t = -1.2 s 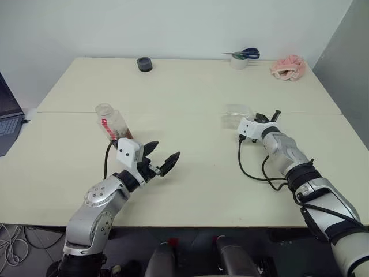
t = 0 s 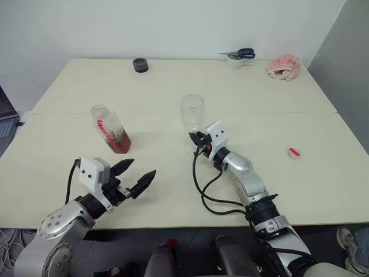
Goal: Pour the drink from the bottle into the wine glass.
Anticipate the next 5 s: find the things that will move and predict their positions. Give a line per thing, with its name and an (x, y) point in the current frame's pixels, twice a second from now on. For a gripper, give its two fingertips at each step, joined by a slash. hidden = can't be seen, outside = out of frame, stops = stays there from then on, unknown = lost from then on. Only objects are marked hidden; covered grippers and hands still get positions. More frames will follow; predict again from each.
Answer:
clear wine glass: (193, 123) (193, 124) (195, 125) (195, 125) (195, 125) (195, 125) (195, 125) (196, 124) (201, 123) stops
clear drink bottle with red label: (111, 130) (111, 130) (111, 130) (111, 130) (111, 130) (111, 130) (111, 130) (120, 121) (146, 78) (160, 79) (173, 81)
left gripper: (134, 159)/(156, 170) (135, 156)/(157, 168) (134, 154)/(156, 166) (107, 160)/(133, 166) (91, 141)/(120, 148) (88, 123)/(117, 129) (96, 118)/(125, 122) (108, 108)/(128, 113) (144, 56)/(160, 79) (163, 64)/(173, 86) (184, 69)/(184, 91)
right gripper: (189, 133)/(197, 132) (186, 134)/(196, 132) (182, 146)/(201, 134) (223, 145)/(236, 127) (200, 117)/(206, 89) (194, 112)/(201, 84) (193, 111)/(201, 84) (203, 117)/(214, 91) (240, 141)/(255, 115) (235, 139)/(251, 113) (228, 138)/(245, 112)

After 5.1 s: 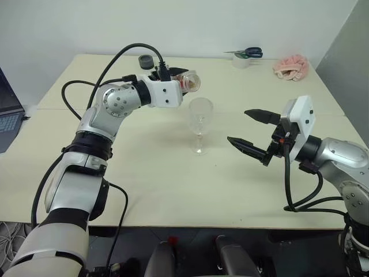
clear drink bottle with red label: (176, 81) (180, 76) (180, 73) (180, 71) (179, 68) (179, 65) (179, 65) (173, 62) (166, 58) (122, 95) (115, 113)
left gripper: (189, 70)/(186, 92) (194, 68)/(187, 91) (194, 69)/(185, 90) (193, 67)/(184, 88) (193, 64)/(183, 86) (194, 62)/(184, 84) (194, 62)/(184, 84) (183, 53)/(183, 74) (168, 42)/(182, 61) (111, 82)/(130, 86) (95, 102)/(123, 104)
right gripper: (227, 137)/(244, 112) (225, 137)/(242, 111) (225, 134)/(243, 108) (229, 130)/(247, 105) (234, 126)/(252, 102) (252, 129)/(269, 104) (251, 129)/(268, 104) (243, 118)/(261, 92) (234, 104)/(252, 78) (185, 103)/(201, 77) (174, 110)/(189, 84)

